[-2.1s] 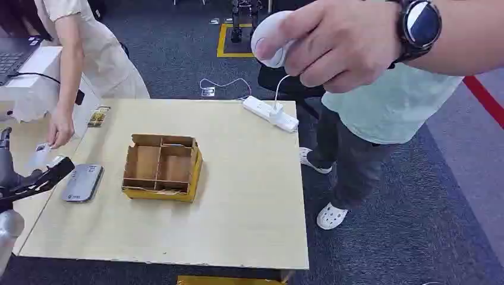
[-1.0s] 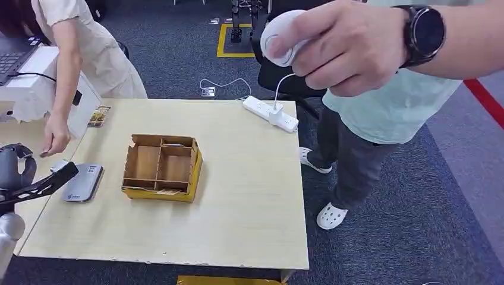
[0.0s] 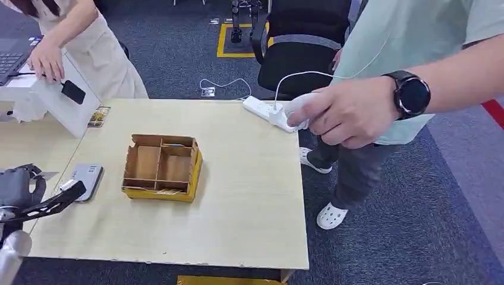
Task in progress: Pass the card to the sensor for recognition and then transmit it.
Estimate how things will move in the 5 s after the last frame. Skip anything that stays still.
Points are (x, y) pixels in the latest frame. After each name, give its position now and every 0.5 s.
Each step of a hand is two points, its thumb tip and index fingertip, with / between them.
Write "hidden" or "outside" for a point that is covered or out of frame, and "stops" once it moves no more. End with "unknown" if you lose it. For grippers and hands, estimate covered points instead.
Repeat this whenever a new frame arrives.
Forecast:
white card: (45, 176) (58, 182) (71, 187) (78, 185) (80, 181) (74, 166) (45, 114) (47, 85) (47, 71) (48, 56) (45, 58)
white handheld controller: (302, 111) (292, 121) (282, 131) (267, 102) (246, 47) (230, 3) hidden hidden hidden (225, 20) hidden
robot hand: (39, 177)/(38, 172) (55, 183)/(53, 178) (71, 190)/(68, 183) (78, 189)/(76, 182) (80, 184)/(78, 178) (76, 168)/(73, 162) (52, 114)/(48, 109) (48, 93)/(40, 83) (53, 104)/(29, 76) (59, 116)/(18, 69) (58, 139)/(37, 90)
left person's hand: (31, 68)/(39, 79) (33, 68)/(47, 78) (35, 68)/(55, 77) (36, 68)/(58, 76) (38, 68)/(58, 76) (42, 67)/(58, 75) (51, 68)/(56, 76) (37, 75)/(48, 83) (44, 63)/(51, 70) (50, 52)/(53, 57) (45, 54)/(53, 62)
right person's hand with watch: (304, 98)/(289, 123) (293, 110)/(279, 133) (282, 121)/(270, 143) (268, 94)/(256, 113) (246, 43)/(237, 57) (228, 2)/(222, 12) outside outside outside (222, 2)/(202, 31) outside

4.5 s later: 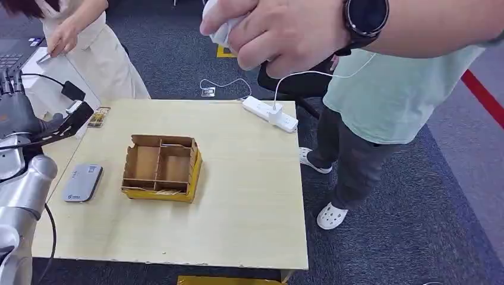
white handheld controller: (225, 20) hidden hidden hidden hidden hidden (319, 24) (319, 19) (319, 15) (319, 11) (317, 8)
robot hand: (59, 116)/(18, 69) (58, 139)/(37, 90) (57, 162)/(57, 110) (67, 184)/(83, 131) (119, 196)/(139, 152) (144, 203)/(162, 162) (150, 205)/(164, 166) (146, 205)/(157, 165) (141, 205)/(151, 163) (136, 205)/(144, 161) (136, 201)/(141, 164)
left person's hand: (50, 52)/(53, 57) (45, 54)/(53, 62) (39, 57)/(54, 67) (36, 59)/(55, 71) (40, 60)/(56, 71) stops
right person's hand with watch: (222, 2)/(202, 31) outside outside outside outside outside (318, 8)/(302, 29) (318, 6)/(302, 24) (317, 3)/(302, 19) (317, 1)/(302, 13) (317, 1)/(305, 14)

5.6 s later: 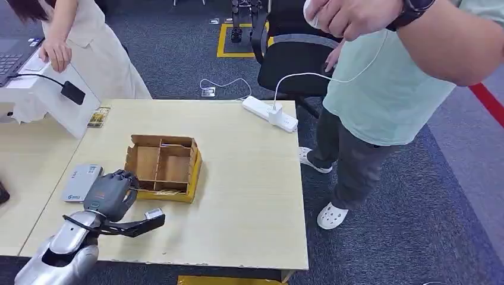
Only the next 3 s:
tan card: (139, 189) (136, 188) (114, 168) (79, 130) (72, 114) (77, 105) (82, 95)
white handheld controller: (318, 11) (319, 13) hidden hidden hidden hidden (250, 16)
robot hand: (135, 191)/(135, 181) (133, 191)/(135, 183) (111, 169)/(112, 163) (72, 131)/(72, 124) (66, 118)/(65, 110) (74, 113)/(71, 104) (83, 109)/(78, 97)
left person's hand: (43, 61)/(56, 71) (43, 61)/(56, 71) (43, 61)/(56, 71) (50, 58)/(57, 68) (64, 60)/(63, 69) (72, 73)/(73, 80) (80, 86)/(83, 91)
right person's hand with watch: (318, 2)/(307, 17) (320, 2)/(308, 20) outside outside outside outside (244, 2)/(272, 46)

